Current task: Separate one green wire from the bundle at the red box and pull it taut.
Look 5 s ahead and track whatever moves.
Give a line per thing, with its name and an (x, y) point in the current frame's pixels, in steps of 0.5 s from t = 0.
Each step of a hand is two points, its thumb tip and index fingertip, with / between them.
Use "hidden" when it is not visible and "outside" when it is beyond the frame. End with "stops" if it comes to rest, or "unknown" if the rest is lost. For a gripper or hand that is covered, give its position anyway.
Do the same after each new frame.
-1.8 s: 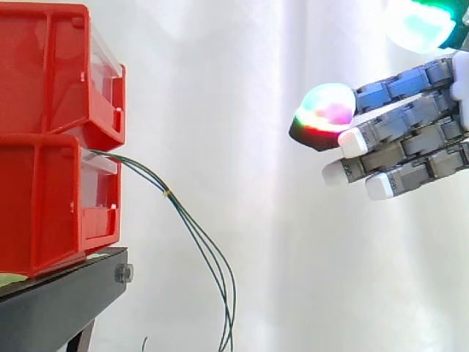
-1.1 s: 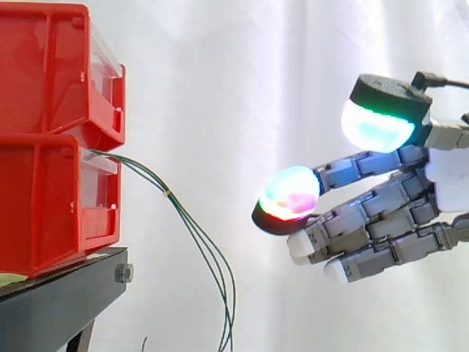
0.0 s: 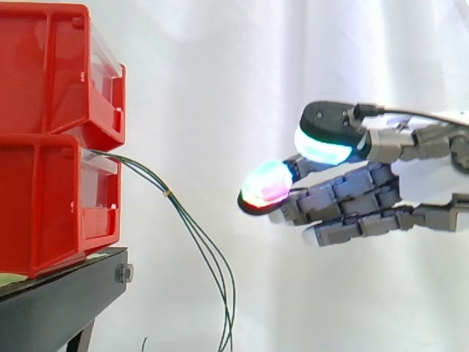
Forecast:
green wire: (199, 229) (199, 229) (199, 229) (201, 229) (207, 228) (222, 224) (225, 224) (219, 226) (210, 229) (217, 226) (220, 224)
green wire: (195, 229) (195, 229) (195, 229) (196, 229) (202, 229) (218, 227) (222, 226) (216, 228) (208, 230) (215, 228) (218, 225)
green wire: (191, 230) (191, 230) (191, 230) (192, 230) (198, 231) (213, 230) (219, 228) (215, 229) (206, 231) (213, 229) (217, 227)
small yellow tie: (167, 193) (167, 193) (167, 193) (168, 193) (171, 192) (183, 191) (192, 194) (194, 199) (190, 204) (193, 200) (195, 196)
five-fingered robot hand: (304, 144)/(251, 193) (266, 226)/(203, 275) (243, 231)/(177, 285) (227, 215)/(159, 273) (217, 192)/(153, 253) (210, 172)/(144, 241) (209, 177)/(157, 248) (217, 200)/(176, 270) (227, 219)/(189, 285) (222, 197)/(186, 265) (217, 189)/(183, 255)

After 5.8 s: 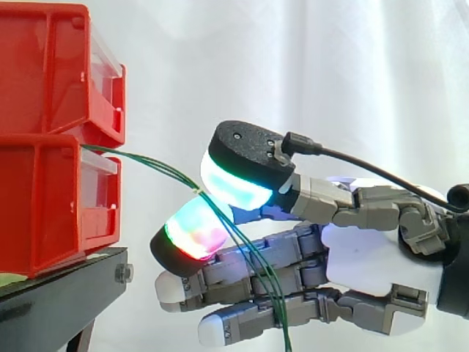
green wire: (225, 219) (205, 231) (204, 231) (204, 230) (208, 228) (212, 225) (196, 232) (195, 227) (200, 223) (204, 224) (211, 224)
green wire: (223, 221) (203, 232) (201, 232) (201, 232) (205, 229) (209, 227) (194, 233) (194, 229) (199, 224) (202, 225) (210, 225)
green wire: (222, 224) (201, 234) (198, 234) (199, 233) (203, 231) (206, 229) (193, 235) (194, 230) (198, 226) (202, 227) (209, 227)
small yellow tie: (198, 191) hidden hidden hidden hidden (190, 200) (184, 214) (190, 217) hidden hidden hidden
five-fingered robot hand: (210, 175)/(178, 239) (179, 204)/(147, 268) (176, 211)/(141, 280) (184, 198)/(148, 271) (184, 186)/(150, 252) (183, 173)/(152, 232) (179, 187)/(142, 242) (181, 180)/(140, 233) (182, 176)/(144, 228) (182, 172)/(147, 231) (185, 154)/(150, 231)

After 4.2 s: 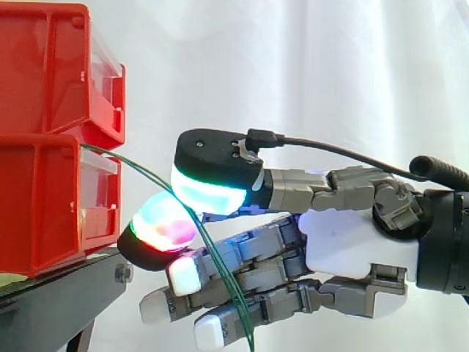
green wire: (199, 224) (207, 224) (216, 224) (218, 223) (221, 223) (233, 217) (243, 203) (248, 205) (248, 208) (249, 208) (251, 203)
green wire: (198, 225) (205, 225) (214, 225) (217, 224) (219, 224) (231, 217) (241, 204) (247, 206) (245, 208) (245, 207) (246, 203)
green wire: (197, 227) (205, 227) (214, 226) (216, 225) (218, 225) (230, 218) (241, 205) (245, 206) (244, 208) (243, 208) (244, 204)
five-fingered robot hand: (180, 183)/(145, 232) (183, 165)/(148, 231) (184, 153)/(149, 230) (185, 153)/(149, 230) (185, 157)/(151, 230) (188, 152)/(157, 219) (194, 134)/(166, 202) (194, 144)/(171, 199) (194, 154)/(170, 202) (195, 154)/(171, 201) (198, 140)/(174, 198)

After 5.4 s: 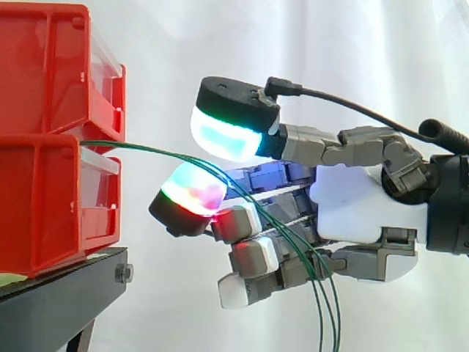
green wire: (252, 199) (263, 192) (275, 187) (276, 180) (273, 179) (275, 174) (279, 166) (283, 161) (300, 163) (287, 164) (273, 168)
green wire: (248, 200) (259, 193) (272, 186) (273, 180) (271, 179) (271, 176) (275, 170) (279, 166) (295, 169) (283, 168) (272, 169)
green wire: (245, 201) (257, 193) (270, 187) (249, 195) (225, 208) (216, 211) (203, 214) (191, 219) (195, 221) (188, 221) (178, 222)
small yellow tie: hidden (238, 173) (243, 159) (247, 154) hidden hidden hidden hidden hidden (250, 142) hidden
five-fingered robot hand: (200, 129)/(176, 195) (204, 128)/(184, 184) (208, 116)/(188, 171) (210, 104)/(188, 166) (210, 108)/(191, 168) (211, 110)/(194, 161) (217, 103)/(198, 154) (223, 98)/(203, 151) (222, 97)/(202, 150) (221, 106)/(203, 158) (219, 105)/(200, 158)

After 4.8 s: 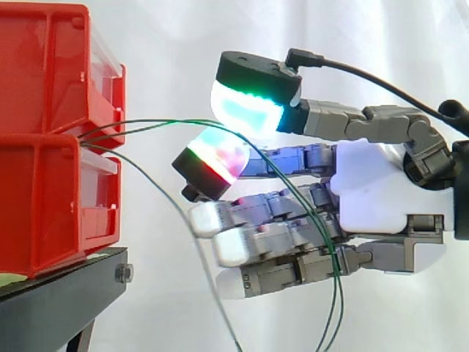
green wire: (272, 165) (275, 172) (277, 177) (279, 190) (295, 192) (303, 176) (310, 159) (316, 154) (318, 164) (320, 175) (320, 177)
green wire: (270, 166) (273, 173) (272, 180) (246, 203) (206, 218) (200, 217) (194, 216) (190, 216) stops
green wire: (187, 221) (166, 222) (173, 224) (187, 223) stops
five-fingered robot hand: (219, 103)/(201, 157) (218, 108)/(200, 161) (223, 117)/(206, 169) (244, 162)/(236, 208) (261, 168)/(253, 211) (274, 149)/(262, 197) (287, 130)/(271, 184) (298, 123)/(279, 181) (304, 135)/(285, 193) (310, 147)/(291, 205) (311, 150)/(292, 208)

